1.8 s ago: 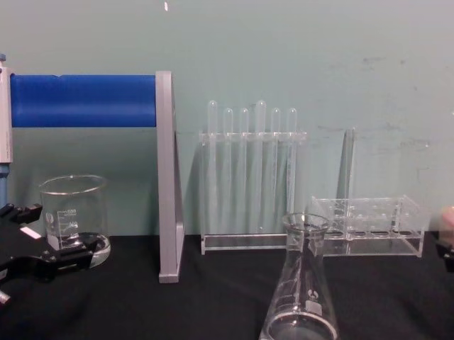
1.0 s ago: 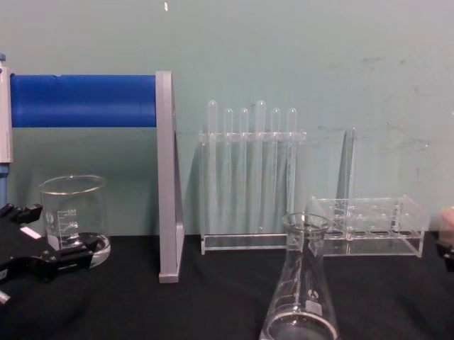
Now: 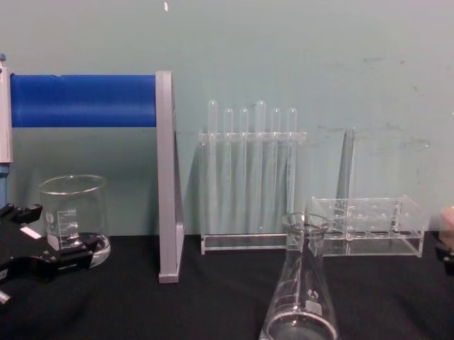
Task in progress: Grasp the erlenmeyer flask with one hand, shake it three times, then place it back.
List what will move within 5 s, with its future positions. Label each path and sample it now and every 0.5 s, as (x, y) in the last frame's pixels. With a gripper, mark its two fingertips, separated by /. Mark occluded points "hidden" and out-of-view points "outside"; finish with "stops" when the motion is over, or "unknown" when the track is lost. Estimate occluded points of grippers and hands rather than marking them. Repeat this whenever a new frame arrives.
glass erlenmeyer flask: (302, 296) (302, 296) (302, 296) (302, 296) (302, 296) (302, 296) (302, 296) (302, 296) (302, 296) (307, 288) (318, 262)
robot's right gripper: (447, 253)/outside (426, 269)/outside (390, 275)/(438, 251) (349, 285)/(395, 258) (316, 285)/(362, 256) (290, 269)/(336, 243) (275, 257)/(321, 233) (275, 258)/(322, 233) (283, 253)/(314, 236) (289, 250)/(310, 239) (307, 208)/(329, 199)

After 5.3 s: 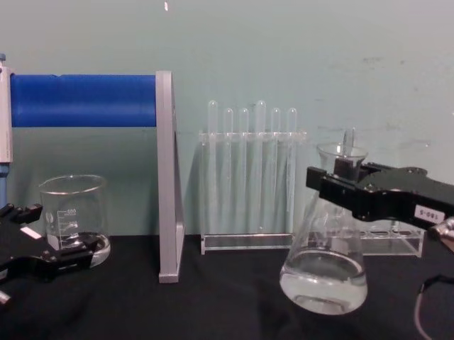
glass erlenmeyer flask: (328, 234) (312, 245) (277, 264) (242, 280) (285, 261) (363, 224) (399, 213) (334, 232) (269, 263) (270, 265) (318, 244)
robot's right gripper: (318, 180)/(341, 173) (316, 186)/(339, 178) (261, 207)/(285, 196) (213, 228)/(238, 213) (271, 203)/(295, 192) (366, 170)/(390, 164) (401, 164)/(425, 160) (323, 178)/(347, 171) (251, 205)/(275, 194) (239, 214)/(263, 202) (327, 182)/(350, 175)

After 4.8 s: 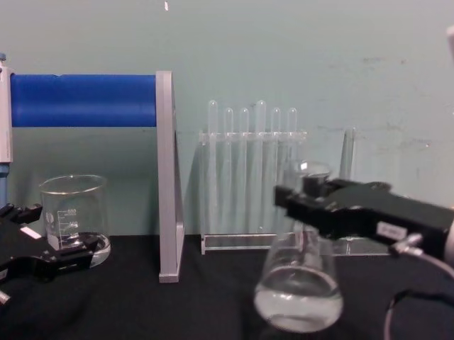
glass erlenmeyer flask: (302, 251) (342, 232) (382, 212) (316, 235) (266, 254) (289, 247) (338, 224) (380, 208) (377, 209) (346, 217) (325, 234)
robot's right gripper: (284, 199)/(307, 190) (370, 166)/(393, 161) (374, 164)/(398, 159) (303, 182)/(326, 175) (251, 197)/(275, 186) (257, 198)/(281, 187) (331, 171)/(354, 165) (388, 155)/(411, 150) (373, 159)/(397, 154) (334, 167)/(357, 161) (317, 180)/(340, 173)

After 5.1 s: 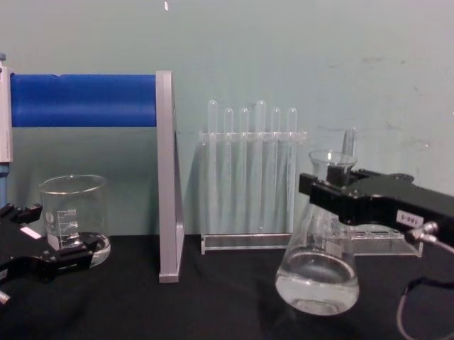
glass erlenmeyer flask: (321, 238) (311, 260) (305, 276) (303, 286) (302, 291) (302, 291) (304, 293) stops
robot's right gripper: (311, 185)/(335, 178) (298, 212)/(321, 203) (290, 232)/(312, 223) (289, 240)/(311, 230) (288, 244)/(310, 233) (288, 243)/(310, 233) (279, 247)/(319, 229) (275, 250)/(324, 228) (299, 265)/(347, 241) (364, 271)/(409, 244) (402, 235)/(453, 216)

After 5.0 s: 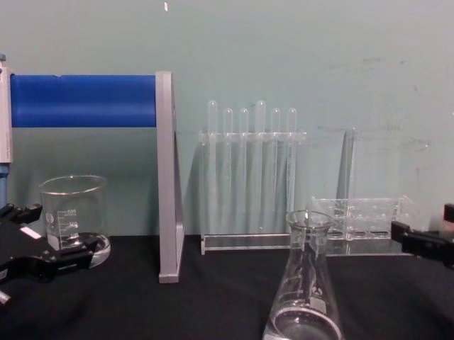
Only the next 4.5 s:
robot's right gripper: (402, 235)/(453, 216) (388, 232)/(443, 214) (383, 241)/(437, 223) stops

